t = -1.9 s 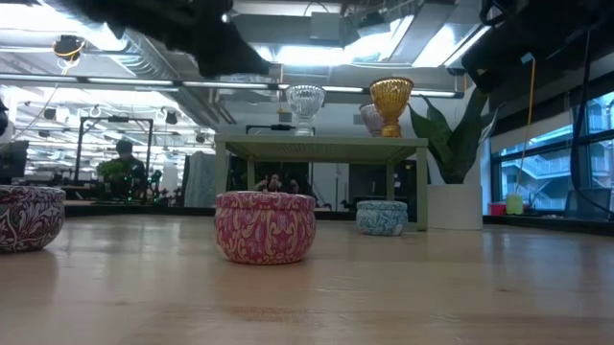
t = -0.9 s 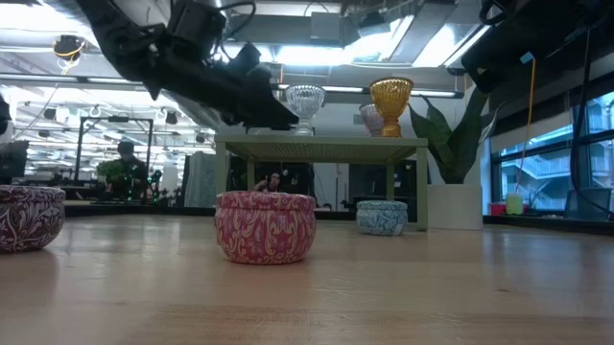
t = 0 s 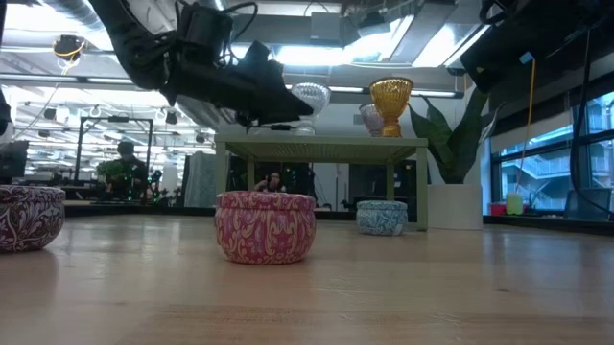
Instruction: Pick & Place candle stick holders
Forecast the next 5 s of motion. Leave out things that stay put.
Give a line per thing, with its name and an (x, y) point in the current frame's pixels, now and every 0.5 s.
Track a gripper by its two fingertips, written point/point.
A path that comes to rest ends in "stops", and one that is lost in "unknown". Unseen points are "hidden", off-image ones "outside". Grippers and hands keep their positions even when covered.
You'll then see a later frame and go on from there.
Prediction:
clear ribbed glass candle holder: (308, 108) (314, 123) (313, 123) (314, 122) (316, 121) (317, 120) (319, 116) (321, 114) (325, 100) (330, 76) (332, 62)
robot's left gripper: (304, 116)/(312, 111) (298, 132)/(307, 128) (297, 140)/(303, 137) (298, 138)/(304, 135) (303, 127)/(310, 124) (304, 127)/(310, 123) (308, 115)/(314, 110) (308, 118)/(313, 113) (313, 112)/(317, 106) (319, 78)/(321, 68) (320, 69)/(322, 57)
robot's right gripper: (481, 46)/(466, 60) (480, 45)/(465, 59) (480, 43)/(464, 57) (480, 43)/(464, 57) (479, 43)/(464, 57) (462, 55)/(451, 66) (448, 47)/(440, 59) (396, 63)/(392, 80) (371, 91)/(375, 105) (363, 66)/(365, 82) (362, 35)/(360, 51)

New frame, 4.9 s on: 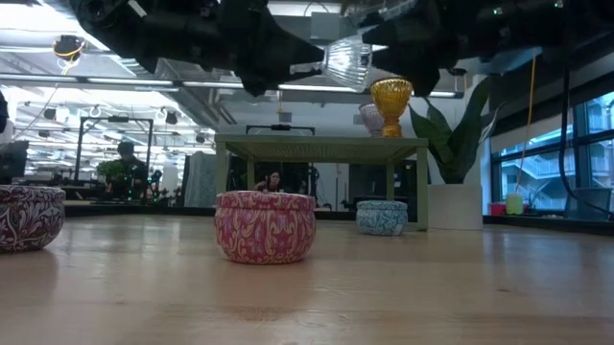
clear ribbed glass candle holder: (332, 63) (332, 55) (332, 54) (338, 67) (353, 104) (353, 97) (347, 96) (340, 95) (336, 95) stops
robot's left gripper: (321, 68)/(322, 57) (322, 60)/(323, 48) (320, 70)/(321, 55) (303, 117)/(303, 102) (304, 116)/(306, 95) (323, 88)/(323, 57) (324, 90)/(325, 59) (320, 110)/(321, 82) (328, 123)/(330, 97) (336, 131)/(339, 112) (335, 130)/(338, 116)
robot's right gripper: (363, 38)/(361, 57) (361, 32)/(360, 36) (362, 32)/(361, 35) (374, 53)/(373, 55) (394, 103)/(393, 105) (380, 73)/(379, 75) (371, 49)/(369, 50) (361, 66)/(360, 67) (355, 65)/(353, 65) (358, 69)/(356, 69) (360, 68)/(355, 70)

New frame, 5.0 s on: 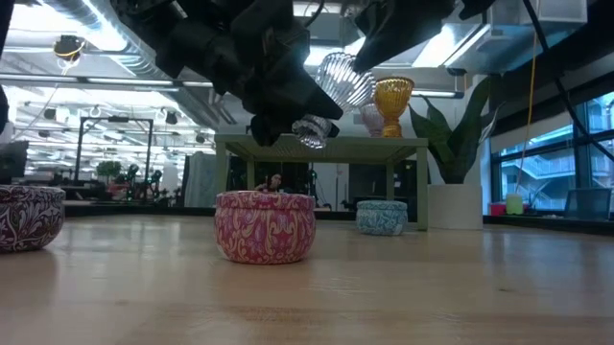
clear ribbed glass candle holder: (334, 99) (334, 99) (326, 70) (324, 90) (329, 111) (333, 120) stops
robot's left gripper: (335, 130)/(338, 116) (335, 127)/(338, 114) (323, 76)/(329, 72) (333, 100)/(340, 98) (345, 126)/(353, 124) (338, 139)/(346, 137) (339, 141)/(348, 138) (337, 133)/(348, 131) (336, 140)/(347, 138) (330, 139)/(344, 137) (317, 138)/(330, 137)
robot's right gripper: (360, 68)/(355, 70) (375, 25)/(365, 36) (437, 40)/(424, 51) (467, 46)/(454, 57) (477, 33)/(463, 46) (477, 33)/(463, 46) (477, 32)/(462, 46) (477, 33)/(463, 46) (483, 29)/(466, 44) stops

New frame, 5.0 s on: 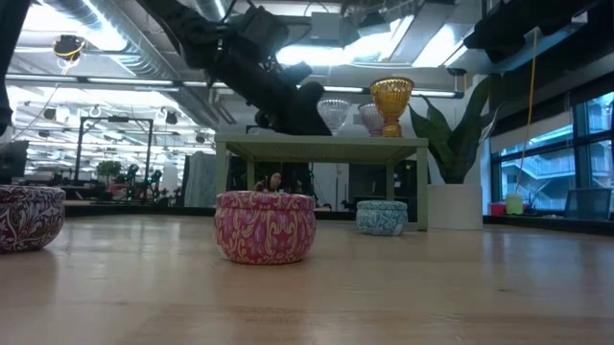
robot's left gripper: (317, 138)/(330, 137) (312, 135)/(321, 136) (315, 135)/(316, 135) (322, 135)/(322, 135) (324, 141)/(325, 141) (329, 143)/(329, 143) (303, 88)/(303, 88) (223, 64)/(223, 64) (195, 73)/(192, 68) (211, 38)/(200, 23) (127, 26)/(109, 10)
robot's right gripper: (483, 29)/(466, 43) (483, 29)/(466, 43) (483, 29)/(466, 43) (483, 29)/(466, 43) (483, 29)/(466, 43) (483, 28)/(466, 42) (482, 27)/(466, 42) (461, 13)/(446, 29) outside/(396, 6) outside/(387, 9) outside/(386, 5)

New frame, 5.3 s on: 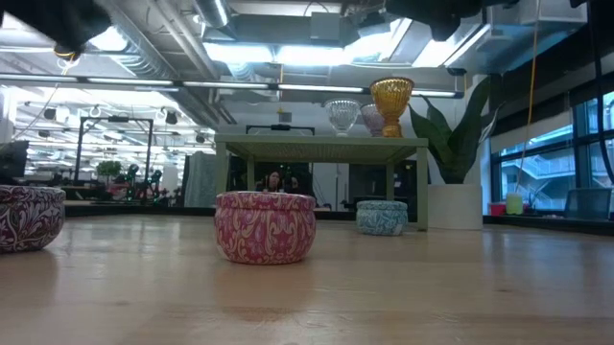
dark purple patterned tin: (11, 218) (11, 218) (11, 218) (11, 218) (11, 218) (11, 218) (11, 218) (11, 218) (11, 218) (16, 218) (27, 218)
robot's left gripper: (76, 52)/(51, 39) outside outside outside outside outside outside outside outside outside outside
robot's right gripper: outside/(387, 7) (386, 15)/(382, 28) (380, 34)/(376, 45) (379, 29)/(375, 41) stops

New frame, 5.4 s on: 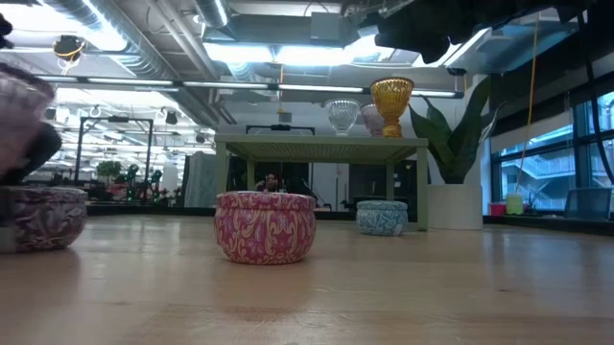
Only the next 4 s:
pink ribbed glass candle holder: (0, 155) (74, 168) (100, 171) (106, 172) (110, 172) (126, 175) (150, 175) (185, 131) (245, 85)
dark purple patterned tin: (35, 218) (86, 218) (113, 217) (120, 217) (121, 217) (136, 217) (145, 217) stops
robot's left gripper: outside (88, 211)/(59, 209) (107, 242)/(67, 247) (108, 239)/(70, 244) (120, 226)/(85, 228) (153, 220)/(127, 222) (170, 214)/(154, 214) (197, 173)/(189, 173) (259, 110)/(262, 108)
robot's right gripper: (379, 29)/(375, 40) (382, 24)/(376, 37) (379, 26)/(368, 43) (338, 58)/(333, 67) (268, 72)/(268, 72) (248, 128)/(248, 128) (248, 127)/(248, 127) (249, 125)/(249, 126) (341, 68)/(340, 68)

